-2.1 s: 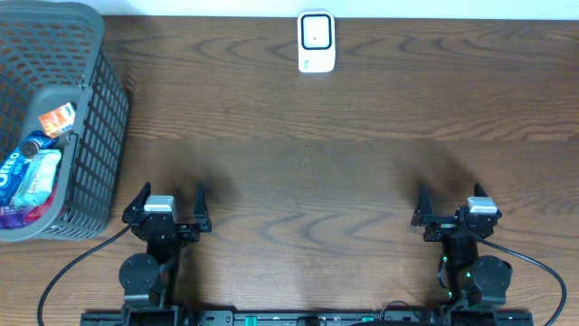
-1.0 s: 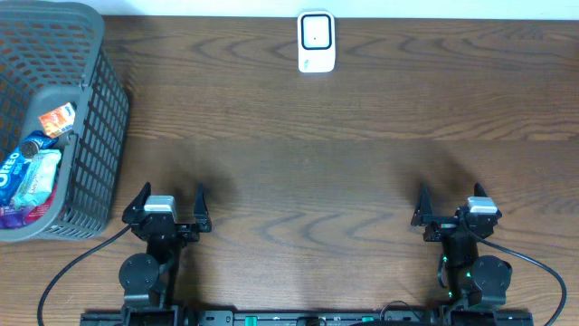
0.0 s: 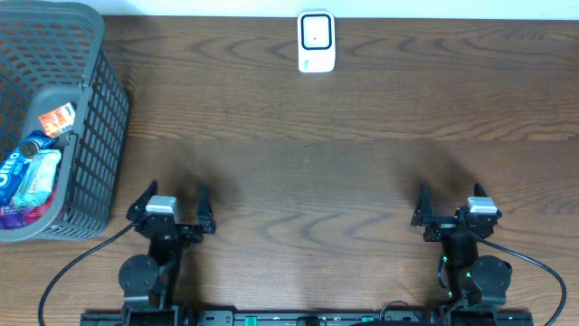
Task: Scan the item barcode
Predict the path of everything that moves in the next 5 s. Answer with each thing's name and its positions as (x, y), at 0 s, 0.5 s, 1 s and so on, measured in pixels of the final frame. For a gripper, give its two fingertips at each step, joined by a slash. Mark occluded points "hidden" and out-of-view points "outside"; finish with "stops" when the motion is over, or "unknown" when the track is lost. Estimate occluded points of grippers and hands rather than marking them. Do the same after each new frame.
left gripper: (155, 180)/(205, 186) (193, 182)/(239, 226) (120, 94)/(195, 117) (77, 41)/(168, 52) outside (9, 121)/(47, 129) (22, 150)/(58, 152) (22, 167)/(55, 169) (12, 125)/(40, 129) (76, 72)/(101, 85) (267, 71)/(291, 83)

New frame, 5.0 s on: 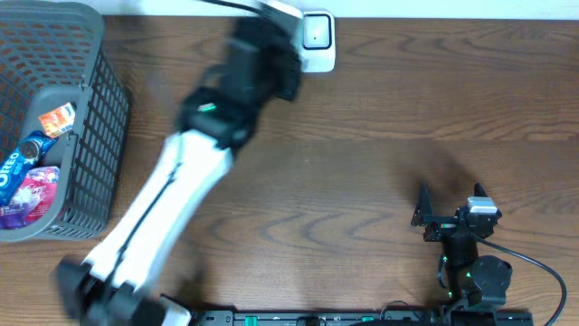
pink and purple packet: (26, 197) (26, 197) (26, 197) (26, 197) (26, 197) (26, 197) hidden hidden hidden (47, 107) (114, 125)
blue Oreo pack: (18, 167) (18, 167) (18, 167) (18, 167) (18, 167) (18, 167) hidden hidden hidden (46, 152) (46, 152)
small orange tissue pack: (57, 120) (57, 120) (57, 120) hidden hidden (57, 120) (57, 120) (57, 115) (58, 108) (59, 101) (59, 100)
left gripper: (267, 71)/(291, 83) (315, 116)/(337, 129) (322, 125)/(346, 139) (155, 75)/(197, 89) (35, 79)/(81, 91) (16, 146)/(53, 151) (17, 178)/(49, 179) (22, 167)/(46, 170) (27, 136)/(45, 143) (33, 106)/(44, 116) (98, 70)/(107, 91)

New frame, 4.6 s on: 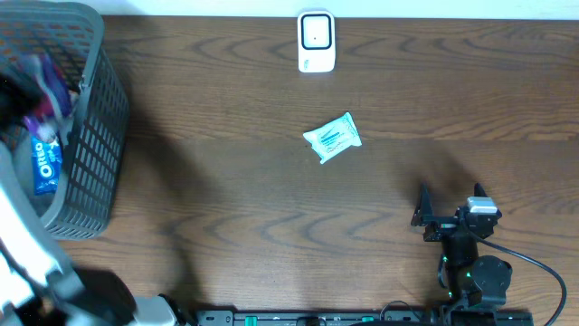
pink and purple packet: (43, 95) (140, 136) (230, 175) (232, 178) (232, 178) (232, 178) (247, 161) (259, 149) (266, 143) (274, 138) (276, 136)
left gripper: (29, 91)/(38, 101) (123, 62)/(132, 87) (213, 39)/(223, 77) (211, 124)/(247, 133) (220, 170)/(267, 179) (227, 177)/(265, 194) (239, 159)/(271, 175) (220, 127)/(249, 148) (181, 93)/(207, 123) (142, 59)/(164, 97) (64, 85)/(90, 116)

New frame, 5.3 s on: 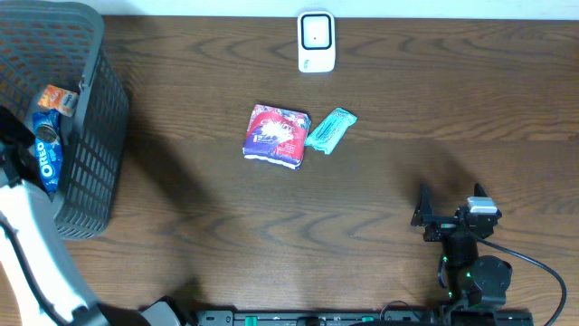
light teal wipes packet: (331, 130) (331, 130) (331, 130) (331, 130) (331, 130) (331, 130) (331, 130) (338, 129) (346, 127) stops
pink and purple packet: (276, 136) (276, 136) (276, 136) (276, 136) (276, 136) (276, 136) (276, 136) (288, 139) (301, 142) (305, 143) (306, 143)
blue Oreo pack: (46, 152) (46, 152) (46, 152) (47, 144) (24, 97) (107, 76) (229, 95) hidden hidden (242, 129) (242, 129)
left gripper: (0, 122)/(29, 143) (25, 135)/(58, 146) (33, 145)/(61, 151) (37, 140)/(57, 145) (18, 100)/(30, 106) (100, 79)/(112, 85) (219, 94)/(234, 99) (235, 124)/(259, 132) (211, 104)/(244, 113) (153, 53)/(187, 62) (23, 36)/(60, 61)

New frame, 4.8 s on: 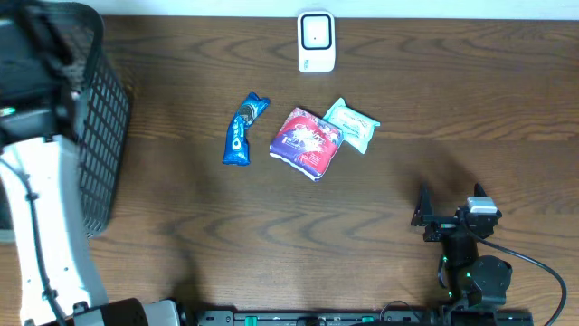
small orange tissue pack: hidden (59, 100) hidden hidden hidden hidden (176, 34) (263, 99) (267, 128) stops
left gripper: (18, 23)/(60, 50) (32, 61)/(61, 83) (42, 82)/(63, 100) (50, 89)/(64, 106) (30, 75)/(43, 90) (2, 37)/(18, 50) (166, 34)/(178, 51) (259, 79)/(263, 108) (259, 84)/(262, 114) (218, 65)/(225, 101) (214, 74)/(221, 110)

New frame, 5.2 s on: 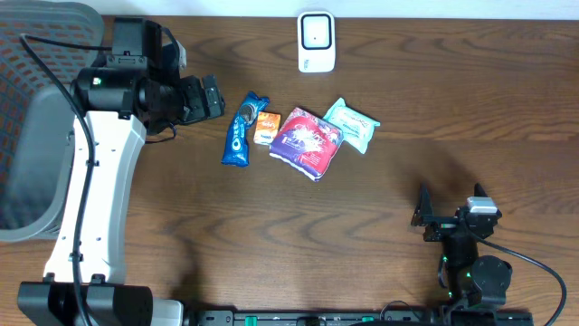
pink and purple packet: (306, 143) (306, 143) (306, 143) (306, 143) (306, 143) (306, 143) (306, 143) (307, 145) (338, 133) (453, 117) (454, 134)
right gripper: (423, 184)/(478, 184) (423, 184)/(478, 184) (410, 185)/(460, 177) (400, 186)/(436, 164) (380, 140)/(408, 141) (343, 127)/(359, 137) (317, 139)/(335, 149) (315, 150)/(326, 154) (351, 135)/(357, 141) (441, 122)/(449, 126) (439, 133)/(447, 138)

